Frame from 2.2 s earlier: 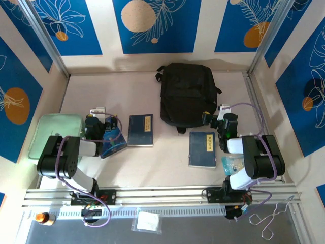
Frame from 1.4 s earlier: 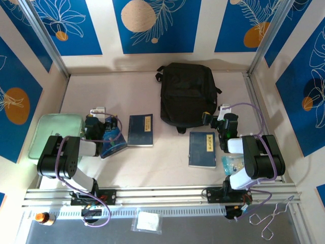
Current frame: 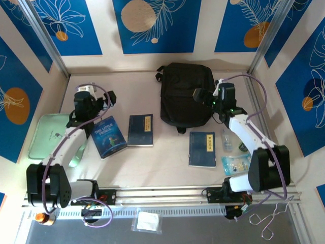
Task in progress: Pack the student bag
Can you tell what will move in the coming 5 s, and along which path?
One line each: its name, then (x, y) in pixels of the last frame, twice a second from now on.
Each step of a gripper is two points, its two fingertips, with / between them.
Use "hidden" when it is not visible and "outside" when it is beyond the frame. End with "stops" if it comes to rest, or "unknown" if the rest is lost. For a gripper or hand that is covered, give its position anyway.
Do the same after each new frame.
black backpack: (188, 95) (187, 95) (186, 95) (186, 95) (178, 95) (163, 94) (162, 94) (159, 101) stops
navy book with yellow label: (141, 130) (141, 130) (140, 130) (139, 130) (137, 130) (134, 132) (133, 135) stops
robot's left gripper: (97, 99)/(112, 94) (140, 114)/(149, 109) (156, 123)/(164, 117) (160, 118)/(165, 115) (154, 109)/(154, 109) (137, 113)/(137, 113) (143, 96)/(143, 96) (132, 117)/(135, 117) (135, 107)/(145, 107) (165, 115)/(169, 114) (173, 118)/(176, 118)
robot's right gripper: (198, 93)/(213, 98) (192, 105)/(204, 113) (175, 111)/(186, 119) (176, 110)/(186, 118) (178, 105)/(188, 113) (185, 109)/(194, 116) (182, 109)/(190, 116) (181, 112)/(186, 116) (181, 115)/(184, 117) (181, 117)/(181, 118) (180, 118)/(180, 119)

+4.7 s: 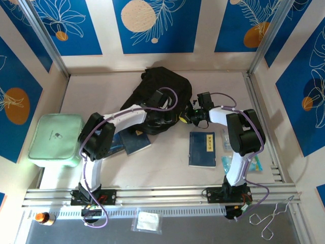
robot's left gripper: (171, 120)/(174, 119) (172, 119)/(175, 118) (172, 119)/(175, 118) (172, 118)/(176, 117) (170, 109)/(174, 108) (170, 115)/(174, 114) (171, 117)/(174, 116) (171, 118)/(174, 117) (173, 117)/(175, 116) (172, 116)/(172, 116) (168, 118)/(168, 118)
robot's right gripper: (180, 118)/(181, 118) (179, 119)/(180, 119) (179, 119)/(180, 119) (179, 119)/(180, 119) (179, 119)/(180, 119) (179, 119)/(180, 119) (179, 118)/(179, 119) (179, 118)/(179, 118) (179, 117)/(179, 117) (178, 113)/(182, 117) (178, 111)/(180, 113)

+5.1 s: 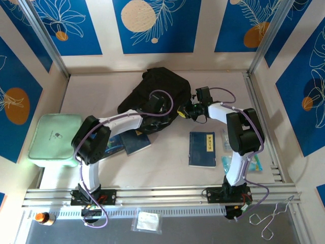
robot's left gripper: (166, 119)/(166, 119) (157, 122)/(157, 122) (164, 115)/(164, 115) (167, 112)/(172, 113) (164, 114)/(169, 116) (164, 121)/(167, 123) (167, 120)/(168, 121) (165, 118)/(165, 118) (155, 121)/(155, 121) (149, 120)/(149, 120) (143, 118)/(143, 118)
robot's right gripper: (179, 112)/(180, 113) (179, 113)/(180, 113) (179, 112)/(179, 113) (180, 113)/(180, 113) (179, 113)/(180, 113) (179, 113)/(180, 113) (179, 113)/(180, 113) (180, 113)/(180, 113) (179, 112)/(179, 112) (180, 110)/(180, 110) (182, 103)/(184, 105)

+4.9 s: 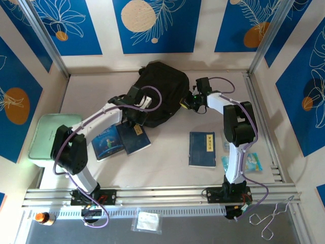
black backpack: (155, 95) (160, 95) (166, 97) stops
robot's left gripper: (141, 118)/(141, 118) (164, 112)/(164, 112) (178, 117)/(178, 117) (176, 120)/(176, 120) (154, 118)/(154, 118) (163, 121)/(163, 121) (172, 116)/(172, 116) (171, 119)/(171, 119) (161, 121)/(161, 121) (158, 120)/(158, 120) (154, 119)/(154, 119)
robot's right gripper: (182, 104)/(183, 104) (189, 102)/(195, 110) (188, 113)/(194, 124) (183, 118)/(185, 121) (189, 116)/(190, 117) (191, 109)/(194, 112) (186, 112)/(193, 123) (183, 117)/(186, 123) (185, 118)/(187, 120) stops

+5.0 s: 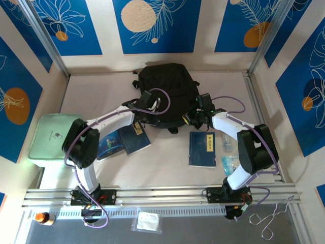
navy book with yellow label: (133, 135) (133, 135) (133, 135) (133, 135) (133, 135) (133, 135) (134, 135) (138, 132) stops
robot's left gripper: (154, 119)/(154, 119) (148, 114)/(148, 114) (145, 106)/(145, 106) (147, 112)/(147, 112) (145, 106)/(145, 106) (123, 105)/(136, 103) (129, 133)/(139, 129) (141, 131)/(150, 127) (121, 125)/(130, 118) (122, 135)/(129, 130) (127, 135)/(132, 131)
robot's right gripper: (186, 118)/(186, 119) (189, 117)/(189, 118) (190, 116)/(190, 116) (190, 118)/(190, 118) (189, 118)/(190, 118) (187, 113)/(194, 121) (181, 108)/(193, 113) (169, 110)/(180, 113) (148, 117)/(156, 117) (143, 126)/(150, 126) (144, 128)/(150, 127)

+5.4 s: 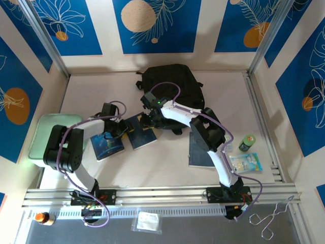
black backpack: (172, 97) (172, 97) (173, 97) (173, 97) (173, 97) (173, 97) (173, 97) (173, 97) (172, 97) (161, 99) (145, 102)
navy book with yellow label: (139, 131) (138, 128) (137, 126) (131, 115) (136, 87) (152, 87) (152, 85) (171, 91) (187, 98) (186, 105) (174, 105)
robot's left gripper: (128, 135)/(133, 130) (131, 128)/(135, 125) (133, 128)/(134, 127) (124, 115)/(125, 115) (129, 90)/(129, 90) (144, 90)/(144, 90) (146, 89)/(146, 89) (142, 97)/(147, 91) (161, 105)/(168, 102) (154, 117)/(161, 114) (143, 119)/(152, 119)
robot's right gripper: (144, 128)/(150, 127) (145, 127)/(151, 127) (145, 127)/(151, 127) (148, 114)/(157, 115) (160, 103)/(167, 111) (161, 90)/(163, 102) (161, 92)/(162, 98) (171, 97)/(172, 98) (198, 102)/(199, 103) (196, 108)/(197, 108) (186, 104)/(187, 105)

